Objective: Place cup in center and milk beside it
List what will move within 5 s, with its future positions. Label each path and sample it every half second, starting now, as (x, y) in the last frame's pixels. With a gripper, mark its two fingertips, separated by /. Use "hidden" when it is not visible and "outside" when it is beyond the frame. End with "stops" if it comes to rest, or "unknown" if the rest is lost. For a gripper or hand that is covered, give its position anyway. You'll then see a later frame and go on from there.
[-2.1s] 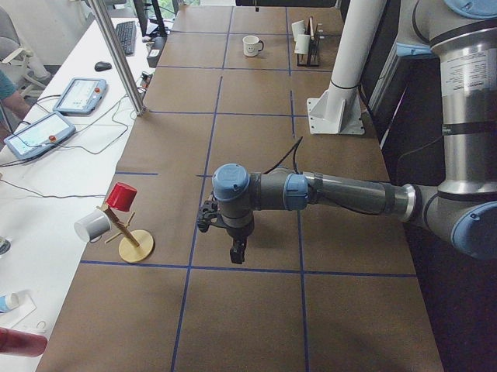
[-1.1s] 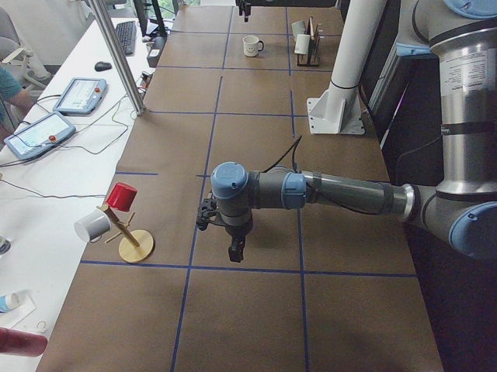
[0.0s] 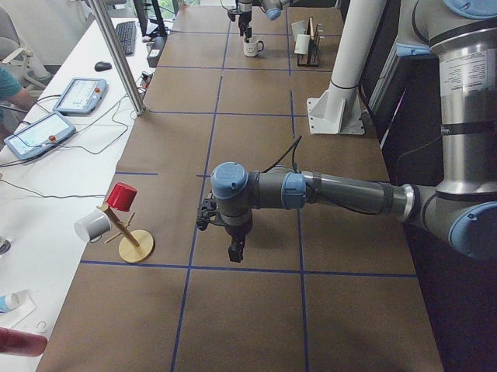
white mug with dark handle: (252, 46) (252, 46) (251, 47) (243, 49) (238, 61) (238, 79) (237, 95) (235, 99) stops
robot's left gripper: (240, 258)/(247, 232) (240, 258)/(247, 232) (240, 258)/(247, 232) (240, 255)/(247, 229) (232, 246)/(240, 220) (219, 231)/(230, 207) (219, 229)/(230, 204) (219, 229)/(230, 204) (219, 229)/(230, 204) (218, 224)/(229, 200) (203, 203)/(214, 180)
robot's right gripper: (248, 44)/(243, 37) (250, 47)/(245, 41) (249, 46)/(248, 45) (244, 46)/(244, 45) (236, 58)/(236, 58) (235, 79)/(235, 78) (235, 92)/(235, 91) (232, 98)/(232, 97) (234, 99)/(233, 98) (229, 86)/(228, 77) (228, 50)/(226, 41)

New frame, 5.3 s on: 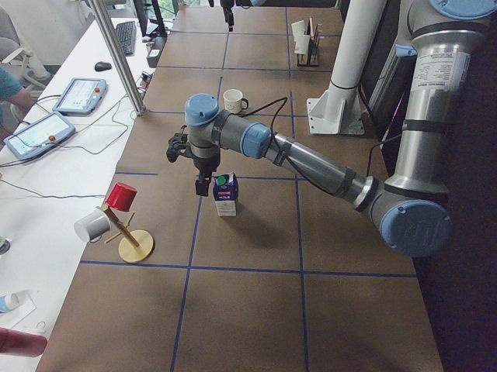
blue and white milk carton: (226, 195) (226, 195) (226, 195) (224, 186) (222, 175) (220, 163) (225, 135) (230, 115) (233, 106) stops
robot's left gripper: (206, 195)/(213, 173) (211, 193)/(217, 172) (216, 189)/(220, 170) (220, 193)/(224, 174) (223, 193)/(226, 178) (218, 171)/(220, 163) (224, 128)/(226, 122) (229, 100)/(229, 95) (232, 96)/(232, 91) (232, 99)/(232, 93) (228, 99)/(229, 88)
robot's right gripper: (233, 32)/(229, 24) (251, 12)/(246, 5) (256, 10)/(252, 3) stops

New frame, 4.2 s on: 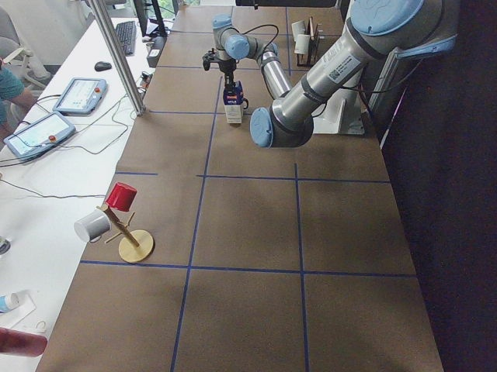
robot's left gripper: (232, 97)/(232, 92) (231, 100)/(232, 92) (224, 98)/(227, 86) (217, 119)/(224, 105) (216, 177)/(227, 160) (220, 248)/(230, 224) (234, 273)/(242, 247) (236, 277)/(244, 250) (235, 281)/(243, 254) stops

